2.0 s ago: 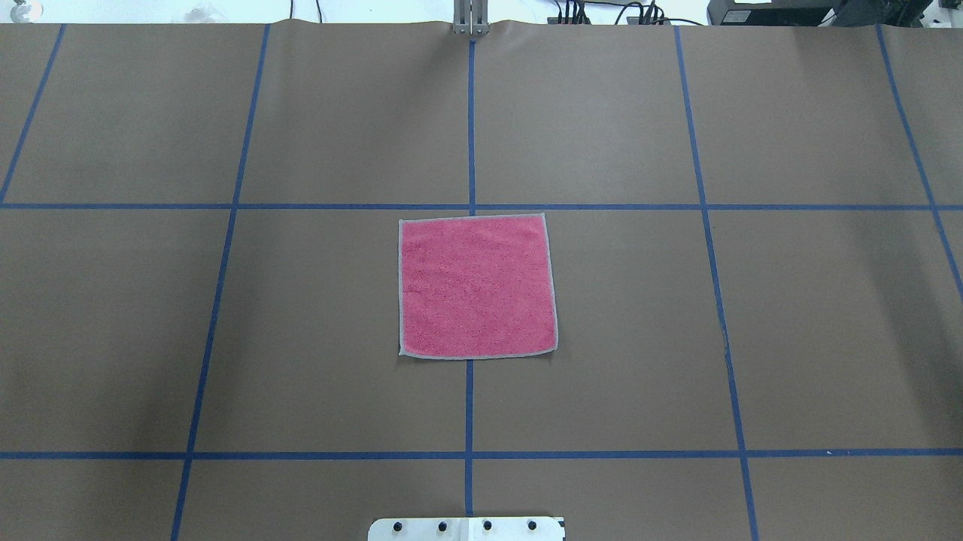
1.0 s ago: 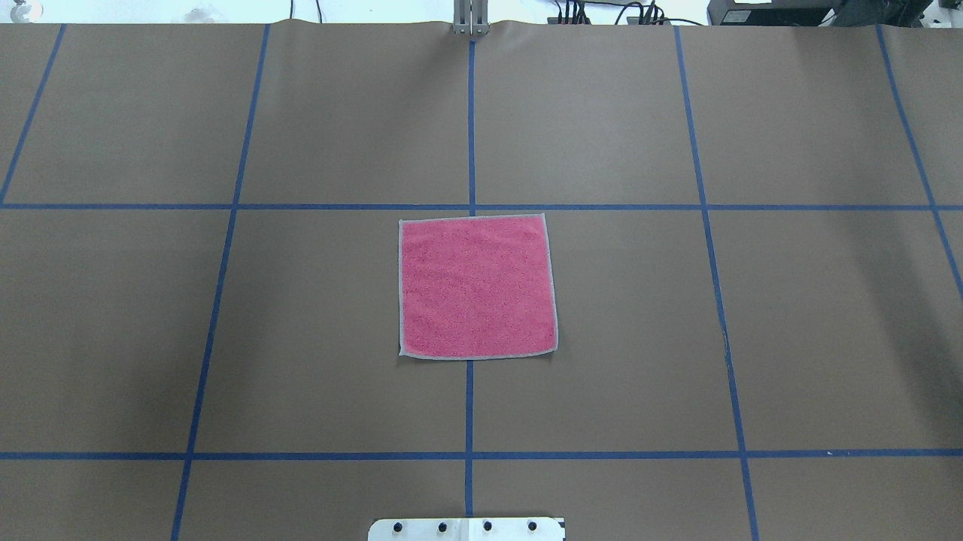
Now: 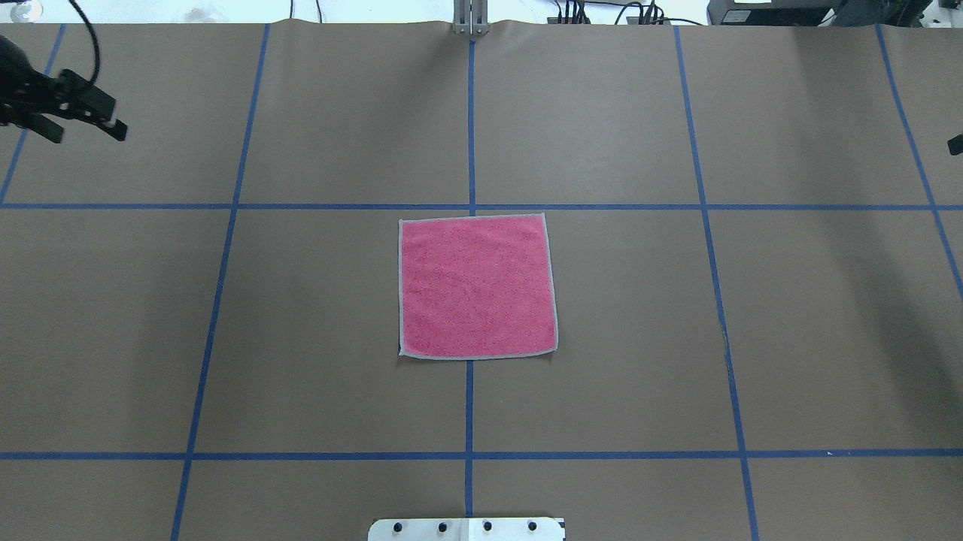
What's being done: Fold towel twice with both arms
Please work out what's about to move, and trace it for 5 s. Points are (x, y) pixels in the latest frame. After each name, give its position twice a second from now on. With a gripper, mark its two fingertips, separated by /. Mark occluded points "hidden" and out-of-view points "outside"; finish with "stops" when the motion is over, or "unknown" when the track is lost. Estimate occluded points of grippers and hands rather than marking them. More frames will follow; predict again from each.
robot's left gripper: (74, 141)/(133, 139) (235, 207)/(290, 191) (314, 261)/(365, 235) (383, 309)/(433, 285) (389, 324)/(438, 302) (394, 331)/(441, 311) (395, 332)/(442, 313) (395, 338)/(443, 319) (400, 352)/(447, 333) (407, 362)/(449, 346) (412, 360)/(441, 349)
robot's right gripper: (950, 150)/outside (838, 146)/(894, 160) (719, 168)/(768, 191) (656, 210)/(702, 235) (632, 236)/(679, 258) (617, 237)/(663, 261) stops

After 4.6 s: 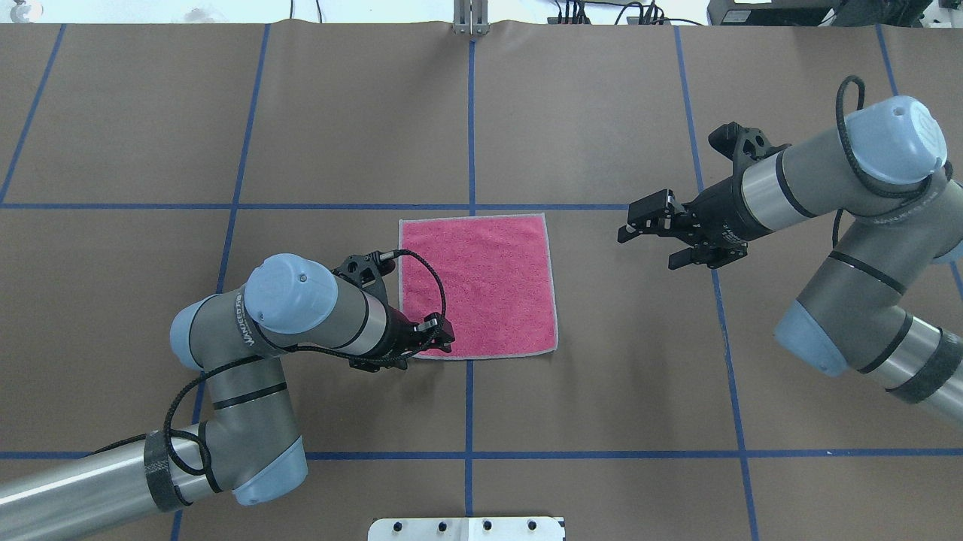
robot's left gripper: (408, 362)/(447, 348) (410, 359)/(438, 349) (407, 354)/(430, 345) (414, 343)/(420, 341) (423, 338)/(423, 338) stops
robot's right gripper: (620, 238)/(667, 262) (621, 238)/(668, 262) (621, 238)/(668, 262) (620, 239)/(667, 263) (605, 260)/(653, 282) (561, 305)/(610, 326) (537, 318)/(587, 339) (529, 321)/(578, 340) (528, 328)/(573, 345) (535, 333)/(564, 344) (549, 338)/(550, 338)

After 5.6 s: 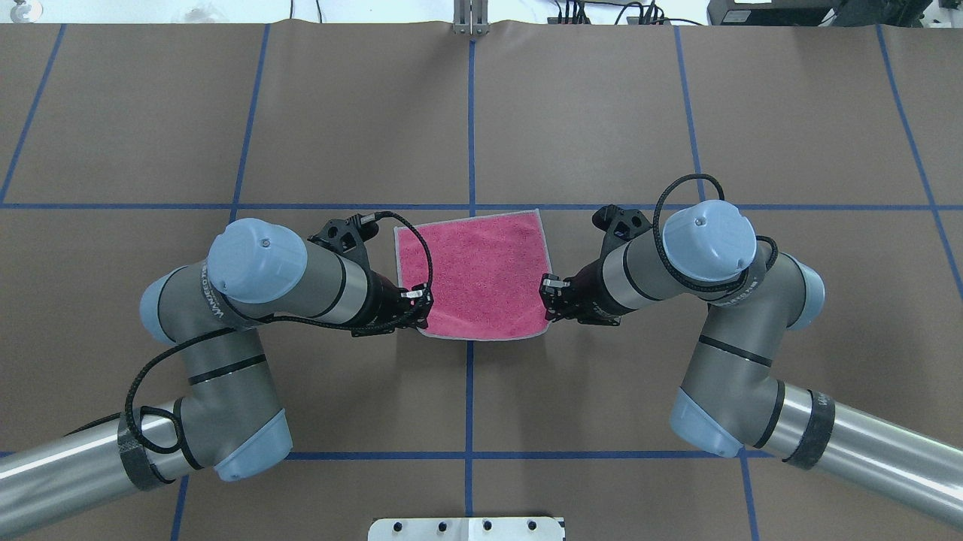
pink and grey towel: (476, 277) (474, 259) (472, 254) stops
robot's left gripper: (423, 322)/(424, 321) (408, 289)/(409, 289) (404, 274)/(405, 274) (412, 257)/(413, 257) (410, 251)/(410, 250) (404, 250)/(405, 250) (400, 253)/(401, 253) (401, 255)/(401, 254) (405, 251)/(405, 250) (403, 249)/(404, 249) (384, 256)/(419, 236)
robot's right gripper: (549, 315)/(549, 315) (547, 277)/(548, 278) (533, 246)/(534, 246) (542, 232)/(543, 232) (544, 227)/(545, 227) (537, 222)/(537, 222) (539, 224)/(540, 224) (542, 225)/(542, 225) (543, 226)/(543, 226) (537, 223)/(547, 228) (523, 211)/(564, 234)

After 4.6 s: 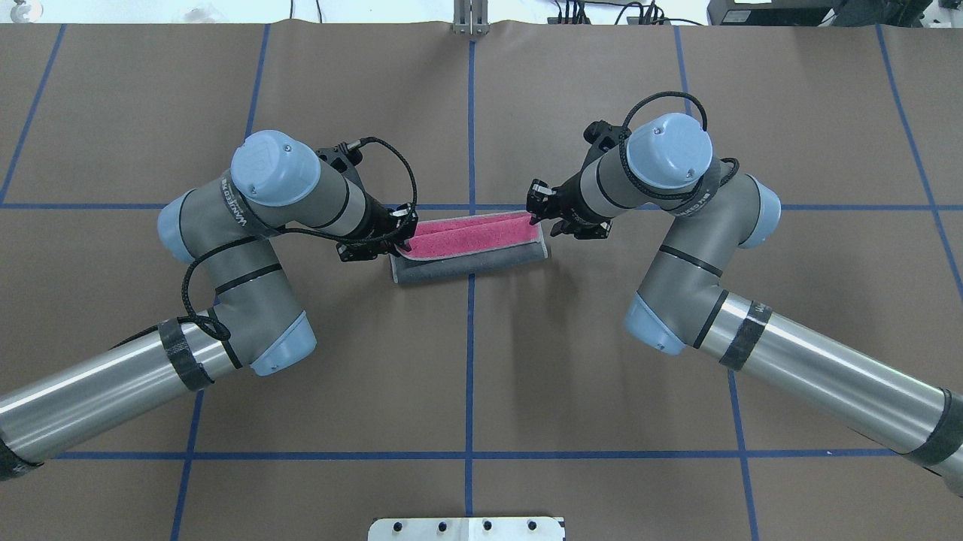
robot's left gripper: (401, 250)/(406, 247) (382, 256)/(423, 233) (396, 252)/(437, 228) (406, 250)/(448, 224) (414, 247)/(459, 221) (416, 247)/(460, 221) (417, 238)/(461, 212) (414, 217)/(456, 189) (404, 193)/(445, 164) (378, 139)/(420, 108) (356, 117)/(399, 85)
robot's right gripper: (534, 220)/(551, 230) (522, 209)/(567, 234) (528, 200)/(573, 226) (544, 189)/(589, 215) (565, 181)/(609, 206) (572, 179)/(617, 204) (576, 180)/(621, 204) (578, 179)/(623, 204) (579, 177)/(624, 202) (571, 185)/(616, 211) (530, 215)/(575, 243)

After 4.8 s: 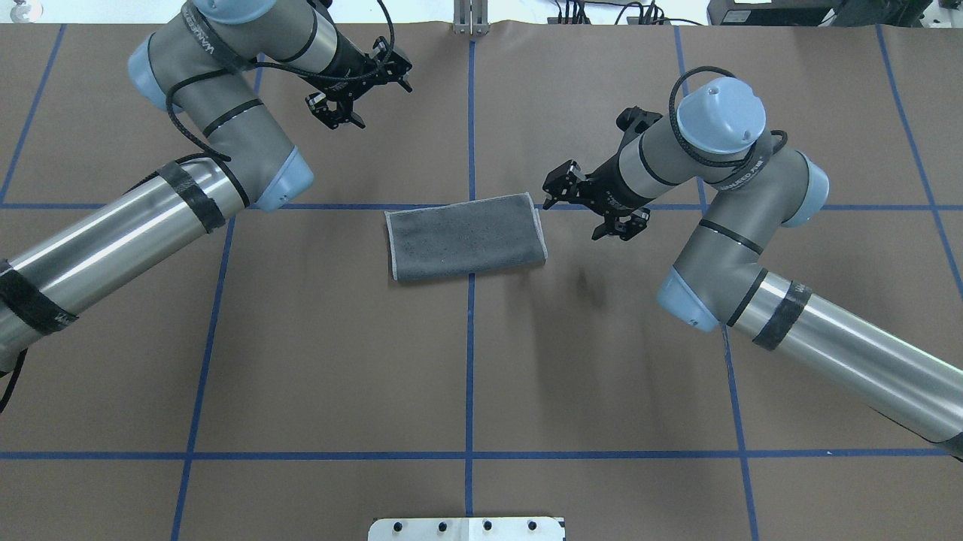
pink and grey towel: (465, 237) (465, 237) (465, 237) (465, 237) (465, 237) (465, 237) (471, 236) (479, 235) (480, 286) (473, 306) (464, 312)
robot's left gripper: (364, 123)/(407, 90) (350, 113)/(392, 81) (346, 113)/(389, 81) (346, 113)/(389, 81) (345, 111)/(388, 79) (343, 112)/(386, 80) (342, 113)/(385, 81) (341, 114)/(384, 82) (340, 113)/(383, 82) stops
robot's right gripper: (549, 204)/(594, 232) (519, 213)/(564, 241) (516, 225)/(562, 250) (516, 234)/(560, 257) (522, 247)/(549, 261) (540, 248)/(545, 250) (548, 235)/(549, 235) (563, 223)/(564, 223) (529, 315)/(530, 316) (473, 360)/(474, 360) (446, 349)/(447, 349)

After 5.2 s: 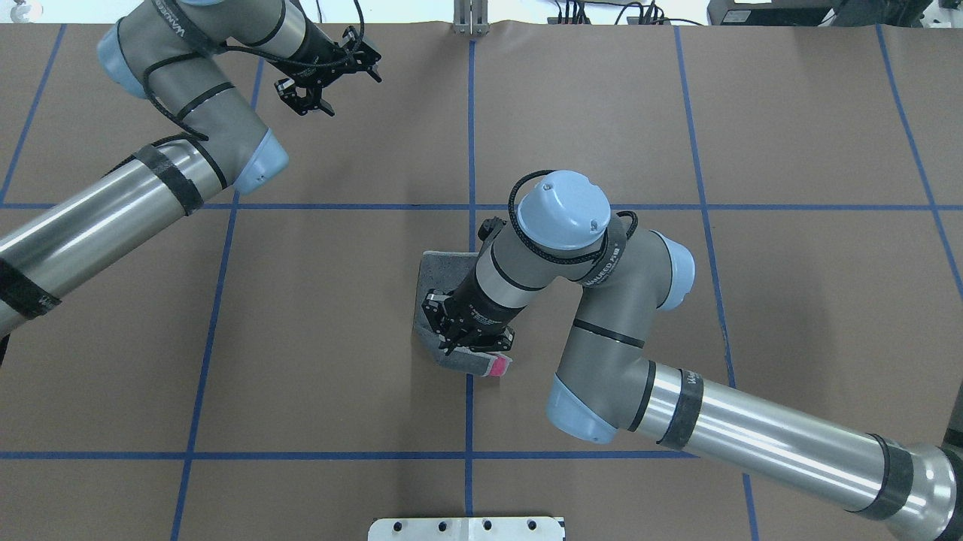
pink and grey towel: (460, 311) (454, 308) (453, 306) (453, 303) (453, 291) (453, 281) (456, 264) (462, 251) (463, 245) stops
robot's right gripper: (439, 347)/(440, 347) (427, 340)/(428, 341) (426, 336)/(427, 336) (433, 304)/(434, 305) (441, 272)/(442, 272) (440, 253)/(441, 253) (445, 231)/(446, 232) (462, 209)/(463, 209) (461, 195)/(462, 196) (467, 195)/(467, 195) (465, 190)/(474, 197)

